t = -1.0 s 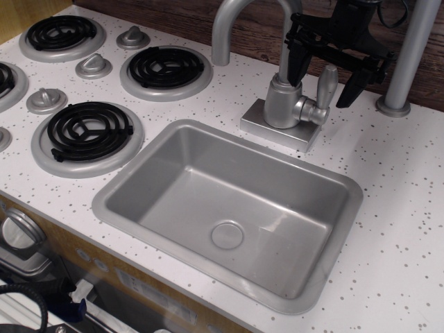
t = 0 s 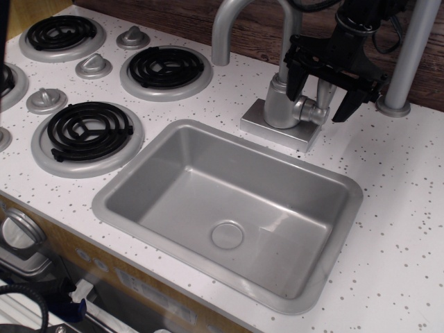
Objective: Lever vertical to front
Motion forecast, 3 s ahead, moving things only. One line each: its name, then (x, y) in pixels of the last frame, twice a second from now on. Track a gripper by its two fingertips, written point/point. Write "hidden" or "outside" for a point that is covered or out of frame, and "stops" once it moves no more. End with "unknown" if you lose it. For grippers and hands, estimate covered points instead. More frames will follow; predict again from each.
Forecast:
silver faucet lever: (324, 94) (324, 95) (325, 95) (321, 101) (314, 114) (310, 128) (310, 132)
black robot gripper: (291, 99)/(337, 121) (303, 84)/(341, 101) (314, 80)/(339, 91) (308, 92)/(331, 102) (299, 115)/(323, 124) (293, 139)/(316, 147) (294, 141)/(327, 151)

